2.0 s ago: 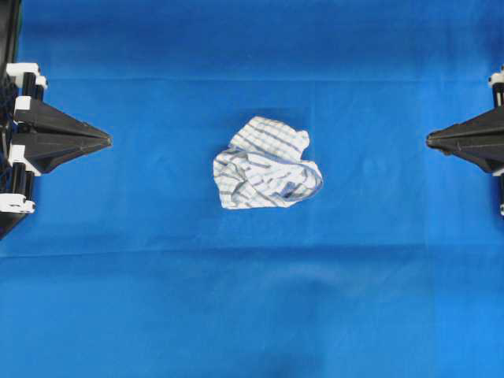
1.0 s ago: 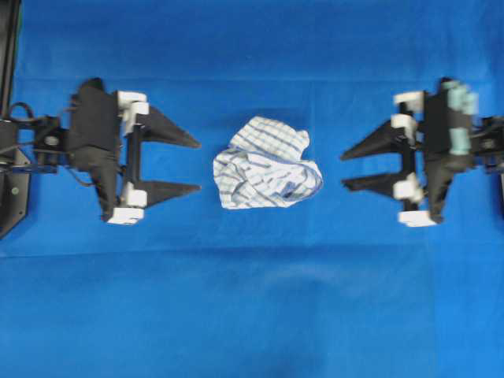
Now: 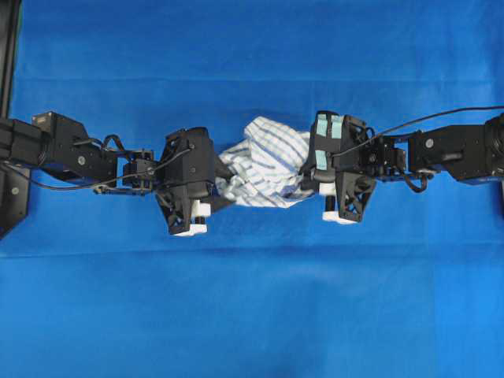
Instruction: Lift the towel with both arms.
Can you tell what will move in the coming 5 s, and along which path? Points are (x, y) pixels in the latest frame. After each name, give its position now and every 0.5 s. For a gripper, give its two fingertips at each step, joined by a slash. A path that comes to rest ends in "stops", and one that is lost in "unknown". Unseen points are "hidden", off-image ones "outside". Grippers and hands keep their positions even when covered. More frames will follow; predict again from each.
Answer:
blue-striped white towel: (267, 166) (261, 151) (256, 137) (243, 84) (249, 55) (284, 80) (314, 152) stops
robot's left gripper: (238, 180)/(238, 207) (236, 189)/(236, 194) (219, 156)/(219, 162) (171, 97)/(171, 105) (167, 58)/(167, 68) (170, 23)/(167, 111) (187, 65)/(182, 148) (243, 112)/(242, 179) (274, 144)/(274, 199) (295, 160)/(295, 207) (296, 174)/(296, 181)
robot's right gripper: (297, 192)/(299, 164) (299, 184)/(300, 168) (299, 152)/(301, 132) (319, 79)/(322, 51) (332, 43)/(335, 11) (328, 65)/outside (320, 102)/(327, 21) (321, 153)/(327, 92) (332, 183)/(337, 132) (332, 198)/(337, 153) (333, 183)/(335, 168)

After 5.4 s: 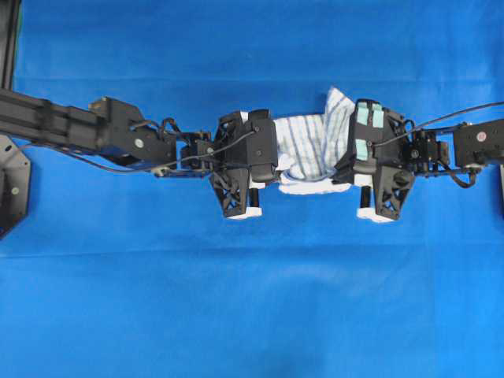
blue-striped white towel: (315, 147) (289, 144) (268, 81) (248, 32) (240, 38) (284, 83) (299, 114) (309, 133) (309, 133) (312, 132) (316, 129)
robot's left gripper: (293, 172)/(293, 179) (272, 149)/(272, 158) (218, 86)/(217, 99) (179, 7)/(179, 23) outside/(180, 31) outside/(162, 74) (209, 59)/(208, 142) (249, 113)/(249, 177) (270, 151)/(270, 204) (278, 162)/(279, 210) (277, 181)/(277, 188)
robot's right gripper: (329, 182)/(330, 166) (303, 134)/(306, 115) (303, 37)/(307, 9) outside outside (278, 38)/outside (279, 104)/(291, 28) (309, 165)/(318, 110) (346, 188)/(354, 143) (348, 193)/(357, 151) (347, 178)/(350, 162)

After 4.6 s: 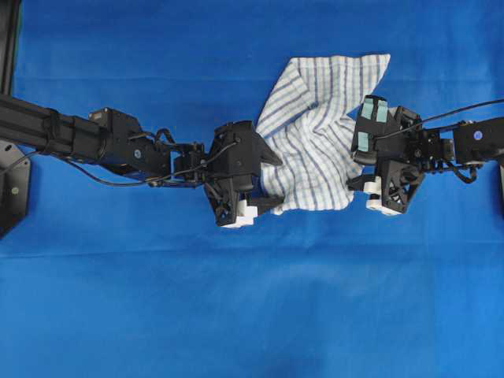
blue-striped white towel: (313, 132) (317, 128) (304, 132) (279, 128) (260, 98) (255, 69) (252, 48) (247, 144) (246, 161) (246, 161) (251, 161)
robot's left gripper: (278, 162)/(279, 210) (277, 183)/(277, 187) (264, 173)/(264, 179) (231, 147)/(231, 153) (193, 75)/(194, 83) (173, 21)/(174, 31) (175, 31)/(174, 52) outside/(165, 92) (201, 81)/(199, 153) (212, 133)/(211, 189) (221, 156)/(221, 203)
robot's right gripper: (347, 193)/(356, 151) (347, 178)/(351, 162) (343, 161)/(347, 143) (327, 116)/(333, 94) (332, 55)/(339, 27) (353, 12)/outside (345, 21)/outside (338, 44)/outside (312, 119)/(324, 53) (305, 171)/(313, 120) (299, 193)/(306, 149)

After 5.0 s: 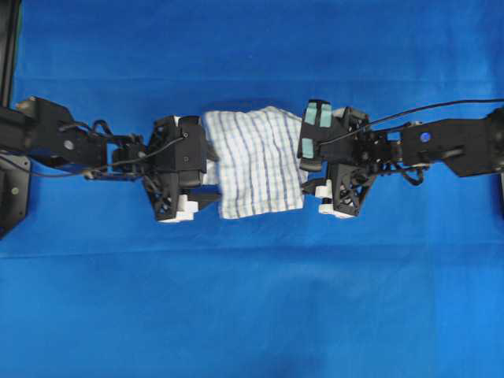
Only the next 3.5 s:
blue-striped white towel: (251, 161) (257, 158) (258, 152) (270, 138) (269, 86) (257, 65) (247, 111) (245, 172)
robot's left gripper: (221, 156)/(221, 203) (223, 175)/(224, 180) (226, 167)/(226, 172) (216, 133)/(216, 140) (197, 71)/(197, 80) (185, 31)/(185, 42) outside/(160, 83) (175, 20)/(173, 115)
robot's right gripper: (299, 193)/(306, 149) (299, 178)/(303, 161) (301, 166)/(305, 147) (324, 112)/(329, 87) (342, 33)/outside (341, 14)/outside (334, 42)/outside (317, 74)/outside

